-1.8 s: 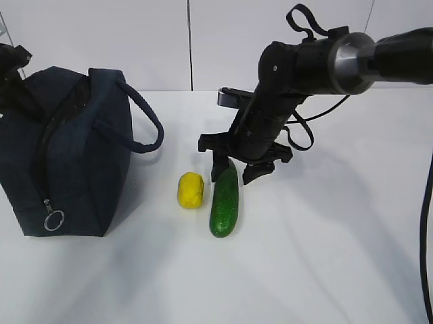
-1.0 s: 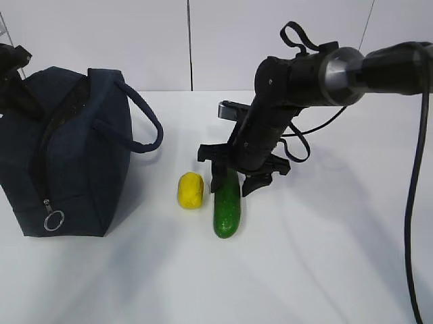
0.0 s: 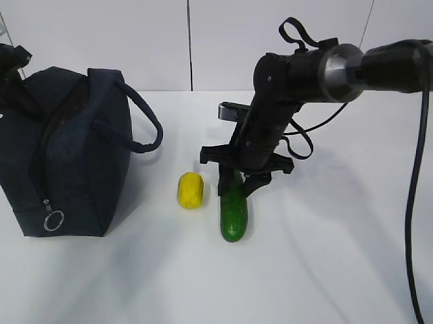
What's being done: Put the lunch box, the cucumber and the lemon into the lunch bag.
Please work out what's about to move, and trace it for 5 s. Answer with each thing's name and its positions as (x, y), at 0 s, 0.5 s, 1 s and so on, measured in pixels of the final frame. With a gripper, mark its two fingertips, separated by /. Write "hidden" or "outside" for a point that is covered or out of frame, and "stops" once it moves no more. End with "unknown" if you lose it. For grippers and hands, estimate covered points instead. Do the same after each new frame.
green cucumber: (233, 204) (196, 150) (158, 96) (110, 88) (108, 114) (103, 137) hidden hidden hidden hidden hidden
navy lunch bag: (68, 151) (68, 151) (68, 151) (84, 145) (90, 143) (90, 144) (79, 147) (68, 150) (61, 153) stops
robot's left gripper: (38, 120)/(39, 119) (32, 124)/(32, 124) (42, 117)/(43, 117) (59, 100)/(60, 99) (65, 92)/(66, 91) (67, 89)/(67, 89) (59, 97)/(59, 97) (37, 119)/(37, 119) (23, 126)/(23, 126) stops
robot's right gripper: (223, 191)/(242, 193) (219, 163)/(239, 165) (150, 79)/(170, 90) (102, 68)/(119, 86) (109, 87)/(124, 104) (107, 78)/(132, 105) (103, 98)/(124, 118) (110, 78)/(134, 95) (140, 86)/(168, 90) (175, 151)/(202, 150) (178, 173)/(205, 173)

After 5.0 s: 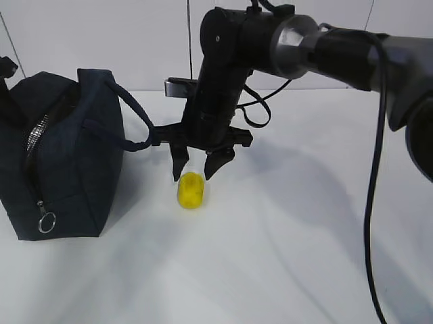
yellow lemon: (190, 190) (190, 190) (190, 190) (191, 190) (192, 184) (185, 160) (178, 135) (119, 104) (91, 88) (96, 109) (81, 139)
navy lunch bag: (61, 153) (61, 153) (61, 153) (61, 153) (61, 153) (61, 153) (61, 153) (66, 149) (81, 144) stops
robot's left gripper: (21, 127)/(21, 127) (21, 127)/(21, 127) (21, 127)/(21, 127) (21, 127)/(21, 127) (23, 125)/(23, 125) (23, 125)/(24, 125) (24, 124)/(24, 124) (43, 109)/(43, 109) (54, 95)/(54, 95) (57, 91)/(57, 91) (57, 91)/(57, 91)
robot's right gripper: (178, 173)/(205, 173) (173, 177)/(207, 177) (172, 186)/(205, 186) (175, 187)/(207, 187) (184, 190)/(204, 189) (187, 183)/(207, 181) (179, 140)/(201, 140) (105, 96)/(129, 103) (81, 75)/(104, 86) (91, 93)/(112, 103) (82, 84)/(114, 101)

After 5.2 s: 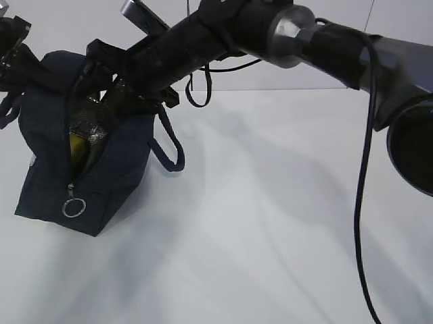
yellow lemon: (76, 149) (78, 153) (78, 153) (78, 153) (78, 153) (78, 153) (88, 151) (100, 147) hidden hidden hidden
navy lunch bag: (84, 143) (82, 144) (82, 144) (82, 144) (82, 145) (83, 145) (92, 142) (126, 131) (174, 119) (205, 134) (217, 144)
pale green lunch box: hidden hidden hidden hidden hidden (108, 155) (115, 151) (143, 142) (185, 134) (212, 146) (224, 153)
robot's left gripper: (57, 91)/(57, 91) (55, 95)/(55, 95) (55, 95)/(55, 95) (55, 95)/(55, 95) (55, 95)/(55, 95) (55, 95)/(55, 95) (56, 96)/(56, 96) (107, 91)/(107, 91) (147, 71)/(147, 71) (175, 94)/(175, 93) (179, 106)/(181, 102)
robot's right gripper: (89, 91)/(121, 107) (110, 66)/(141, 84) (139, 78)/(173, 86) (134, 108)/(166, 116) (132, 123)/(164, 131) (143, 128)/(154, 131) (151, 120)/(151, 120) (177, 93)/(177, 93) (228, 87)/(228, 87) (256, 105)/(256, 105) (256, 107)/(258, 107)

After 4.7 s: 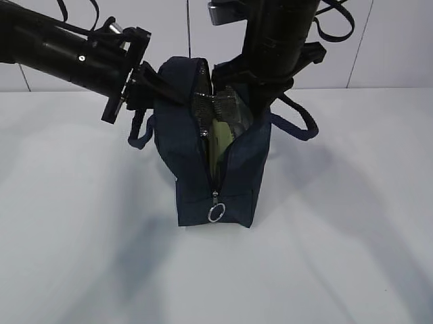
navy lunch bag: (214, 142) (218, 145) (222, 149) (225, 152) stops
pale green lunch box: (221, 152) (225, 153) (228, 154) stops
robot's left gripper: (180, 102)/(180, 102) (176, 112)/(184, 97) (147, 94)/(156, 74) (123, 46)/(133, 25) (61, 37)/(77, 30) (23, 40)/(38, 35) outside/(9, 142) (8, 170)/(21, 174) outside outside outside
robot's right gripper: (257, 108)/(257, 108) (251, 107)/(263, 103) (245, 92)/(274, 83) (260, 31)/(293, 24) outside (329, 40)/(355, 34) (341, 124)/(364, 117) (350, 155)/(371, 141) (341, 170)/(361, 156) (328, 175)/(348, 162) (314, 174)/(334, 166)

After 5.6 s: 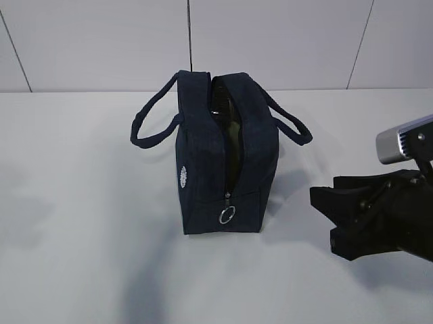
robot's right gripper: (313, 197)/(333, 188) (263, 216)/(278, 200) (234, 232)/(248, 217) (228, 220)/(242, 208) (227, 221)/(242, 210) (227, 223)/(241, 212) (220, 231)/(233, 218) (219, 228)/(232, 215) (222, 232)/(235, 220) (221, 221)/(234, 210) (218, 215)/(232, 204)

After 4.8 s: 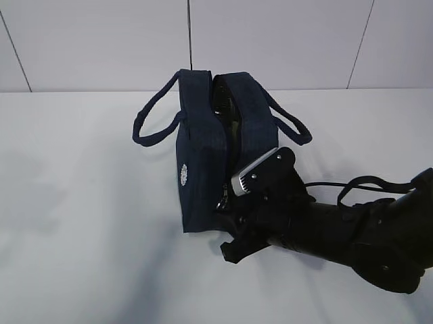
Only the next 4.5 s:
robot's right gripper: (218, 215)/(232, 204) (221, 209)/(235, 200) (223, 206)/(237, 198) (225, 205)/(236, 198) (222, 205)/(236, 196) (218, 201)/(232, 192) (225, 196)/(237, 189) (225, 196)/(237, 189) (225, 196)/(237, 189) (236, 196)/(248, 190)

